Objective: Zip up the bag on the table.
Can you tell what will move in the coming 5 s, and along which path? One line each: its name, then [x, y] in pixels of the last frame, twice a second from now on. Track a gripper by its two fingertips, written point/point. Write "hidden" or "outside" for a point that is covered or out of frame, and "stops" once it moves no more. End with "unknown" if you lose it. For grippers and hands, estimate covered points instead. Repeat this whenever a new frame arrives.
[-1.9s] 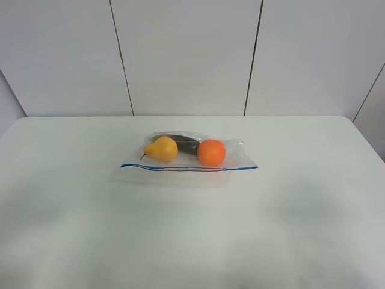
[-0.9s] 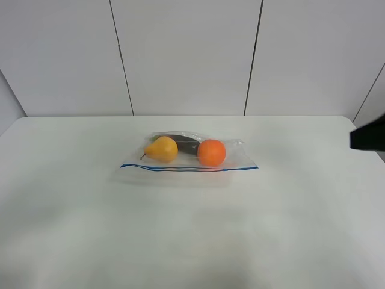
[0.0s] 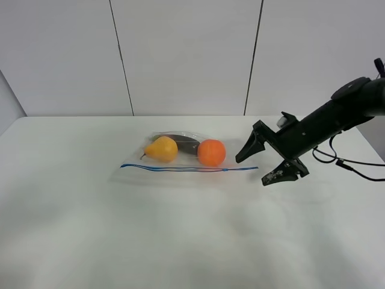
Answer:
left gripper: outside outside outside outside outside outside outside outside outside [34, 101]/[12, 72] [137, 123]/[115, 95]
right gripper: [236, 160]/[263, 182] [230, 157]/[243, 175] [234, 163]/[240, 171] [234, 161]/[237, 167] [232, 157]/[235, 161] [231, 152]/[233, 156] stops

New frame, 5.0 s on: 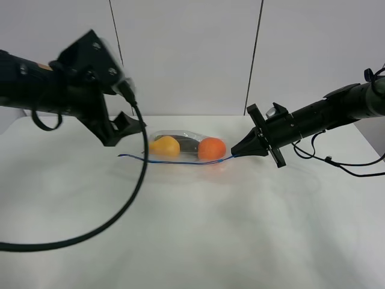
left gripper: [146, 125]/[123, 96] [227, 171]/[200, 140] [230, 184]/[208, 154] [229, 178]/[211, 153] [220, 164]/[215, 157] [218, 161]/[216, 158] [219, 161]/[217, 160] [219, 163]/[217, 161] [214, 161]/[212, 159] [191, 156]/[189, 155] [166, 146]/[164, 144]

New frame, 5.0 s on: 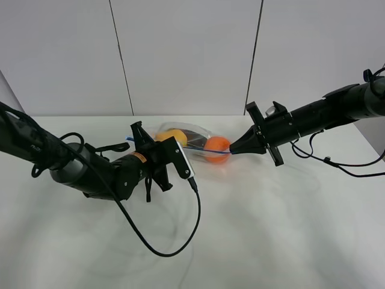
left gripper: [168, 146]/[166, 144] [142, 138]/[140, 136] [134, 138]/[132, 136] [119, 145]/[111, 138] [102, 145]/[93, 137] [108, 160]/[80, 161] [94, 164]/[58, 171] [85, 189]/[44, 193] [42, 222]/[13, 225] outside outside

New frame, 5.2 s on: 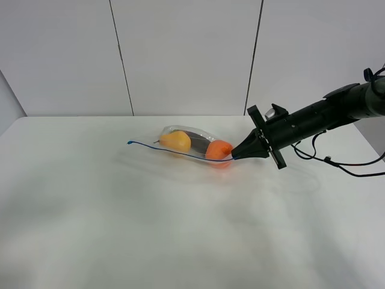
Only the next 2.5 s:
right gripper: [232, 154]/[233, 158] [232, 146]/[258, 167] [274, 146]/[313, 144] [306, 162]/[352, 158] [351, 213]/[384, 213] outside

